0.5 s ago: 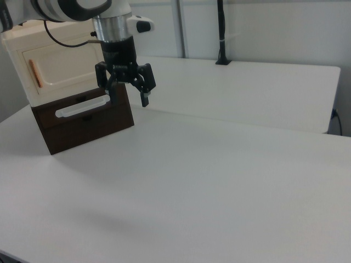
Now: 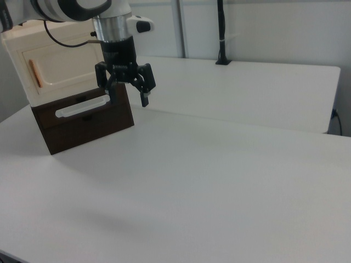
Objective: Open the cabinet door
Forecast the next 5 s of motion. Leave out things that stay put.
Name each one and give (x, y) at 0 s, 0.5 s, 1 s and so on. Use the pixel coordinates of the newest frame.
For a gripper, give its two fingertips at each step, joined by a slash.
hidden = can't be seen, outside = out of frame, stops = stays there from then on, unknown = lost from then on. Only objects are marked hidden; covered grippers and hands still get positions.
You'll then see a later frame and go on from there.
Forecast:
gripper: (145, 106)/(116, 103) (144, 106)/(116, 104) (121, 97)/(93, 95) (78, 75)/(50, 79) (54, 68)/(27, 74) (50, 70)/(23, 77) (46, 68)/(22, 74) (38, 72)/(29, 75) (37, 73)/(32, 74) (37, 74)/(32, 75) (50, 82)/(37, 84)

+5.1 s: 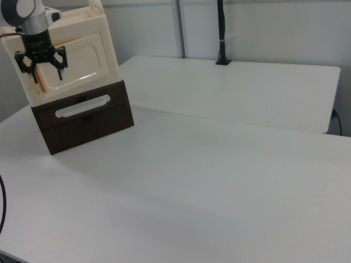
cream cabinet door with orange handle: (70, 65) (70, 65) (70, 65) (77, 67) (85, 68) (94, 69) (111, 67) (116, 65) (120, 64) stops
gripper: (60, 80)/(38, 82) (51, 53)/(22, 58) (26, 44)/outside (26, 52)/outside (35, 59)/(7, 65) (72, 68)/(44, 72) (97, 73)/(70, 75) (116, 72)/(90, 74) (123, 67)/(98, 69) (125, 82)/(99, 83) (131, 96)/(106, 95)

